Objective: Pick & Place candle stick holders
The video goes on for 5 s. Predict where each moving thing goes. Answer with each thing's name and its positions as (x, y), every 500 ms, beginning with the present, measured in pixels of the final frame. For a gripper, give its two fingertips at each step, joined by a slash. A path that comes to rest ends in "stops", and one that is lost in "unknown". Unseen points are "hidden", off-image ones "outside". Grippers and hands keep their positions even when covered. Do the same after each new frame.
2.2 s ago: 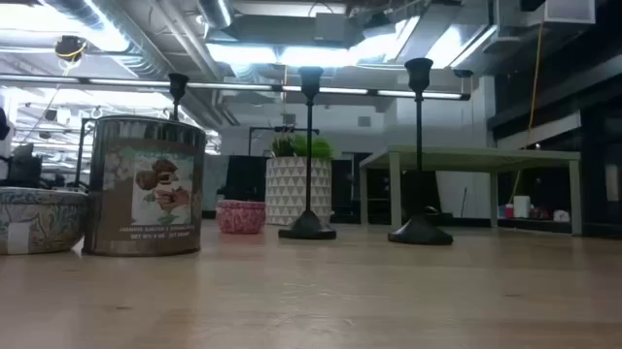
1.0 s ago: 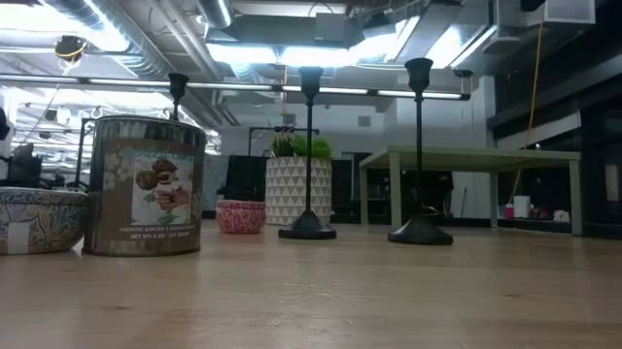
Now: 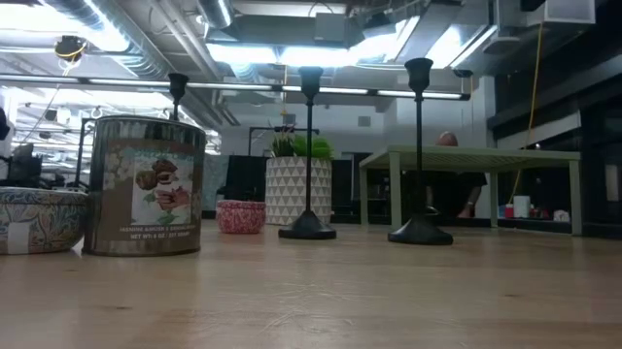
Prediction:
robot's right gripper: outside outside outside outside outside outside (441, 13)/(440, 15) (474, 44)/(473, 46) outside outside (461, 50)/(461, 51)

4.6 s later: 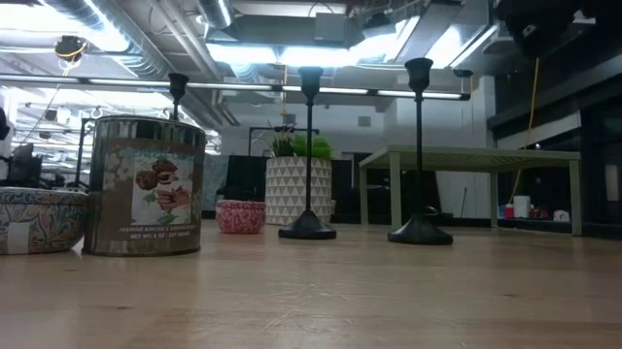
black candlestick holder: (420, 151) (420, 151) (420, 151) (420, 151) (420, 151) (419, 150) (419, 149) (431, 91) (443, 36) (464, 6) (497, 15)
robot's right gripper: (498, 10)/(497, 11) (459, 56)/(458, 57) (464, 72)/(455, 87) (449, 110)/(446, 118) (420, 98)/(416, 108) (413, 93)/(411, 99) (413, 96)/(412, 97) (419, 39)/(418, 42) outside outside outside

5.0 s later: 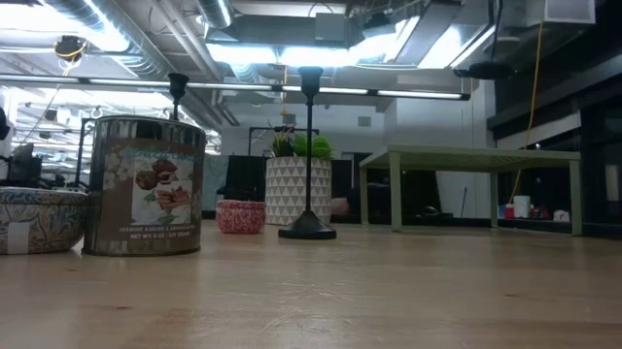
black candlestick holder: (497, 15) (509, 22) (517, 26) (511, 30) (493, 55) (475, 80) (475, 93) (478, 99) (478, 103) (475, 110) (475, 112)
robot's right gripper: outside outside outside (513, 0)/(516, 0) (500, 23)/(503, 23) (467, 60)/(469, 60) (476, 62)/(478, 62) (475, 72)/(478, 72) (478, 74)/(481, 74) (472, 88)/(475, 88) (474, 90)/(477, 90)

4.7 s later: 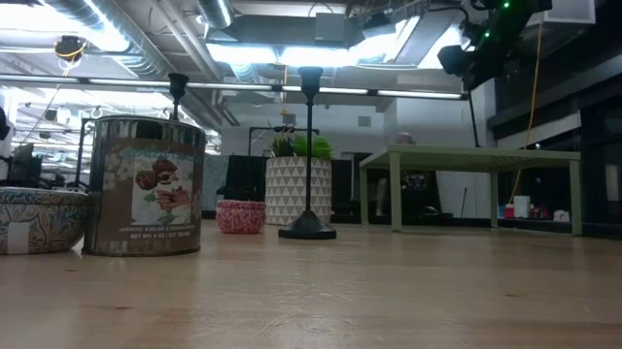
robot's right gripper: (470, 88)/(473, 88) (474, 91)/(477, 90) (471, 91)/(481, 90) (474, 89)/(490, 87) (476, 90)/(492, 88) (481, 96)/(498, 93) (477, 102)/(493, 101) (478, 91)/(481, 96) (507, 96)/(501, 101) (547, 89)/(536, 96) (569, 38)/(553, 46)

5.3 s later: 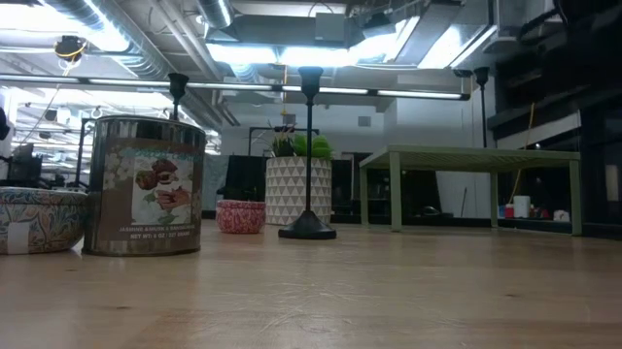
robot's right gripper: (564, 47)/(549, 54) (565, 60)/(549, 66) (564, 58)/(549, 65) (564, 59)/(549, 64) (494, 99)/(487, 101) (479, 119)/(474, 119) (470, 139)/(466, 138) (471, 143)/(467, 143) (475, 150)/(473, 149) (488, 130)/(484, 130) (498, 119)/(492, 120)

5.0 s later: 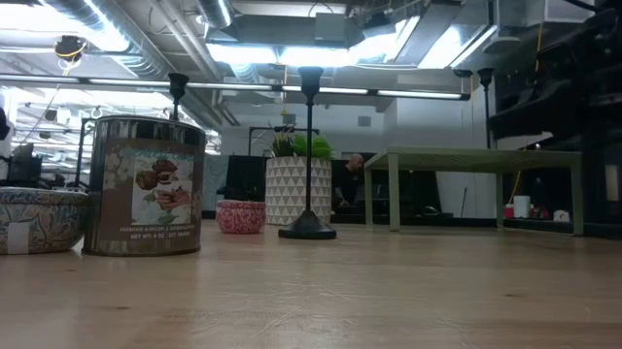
black candlestick holder: (308, 153) (308, 153) (308, 153) (308, 153) (308, 153) (308, 153) (308, 153) (308, 153) (312, 153) (319, 153) (325, 153)
robot's left gripper: outside outside outside outside (261, 29)/(249, 7) (285, 72)/(279, 58) (311, 115)/(314, 105) (312, 119)/(315, 114) (318, 109)/(318, 109) (318, 110)/(318, 110) (321, 119)/(325, 113)

